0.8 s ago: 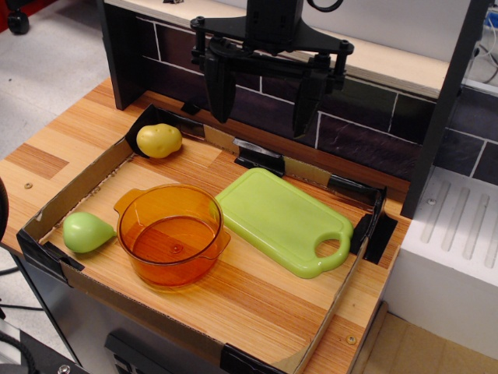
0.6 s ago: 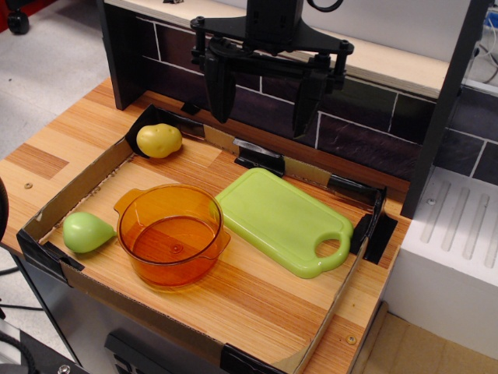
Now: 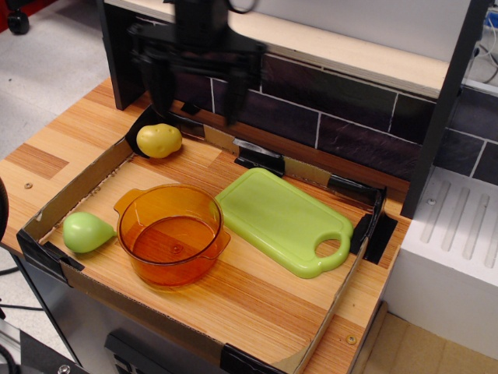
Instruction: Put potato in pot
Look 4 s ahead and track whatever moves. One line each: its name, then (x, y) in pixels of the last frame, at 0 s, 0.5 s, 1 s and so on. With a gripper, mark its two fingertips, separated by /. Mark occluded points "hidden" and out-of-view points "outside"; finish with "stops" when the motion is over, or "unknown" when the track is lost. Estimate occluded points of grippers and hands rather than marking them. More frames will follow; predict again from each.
yellow toy potato: (160, 140) (160, 140) (160, 140) (160, 140) (162, 143) (163, 146) (153, 121) (142, 144) (149, 209)
black robot gripper: (163, 115)/(230, 125) (146, 123)/(196, 135) (142, 127)/(185, 139) (138, 132)/(175, 144) (140, 143)/(175, 155) (143, 155)/(177, 167) (134, 131)/(170, 143) (124, 153)/(161, 169) (128, 201)/(168, 224)

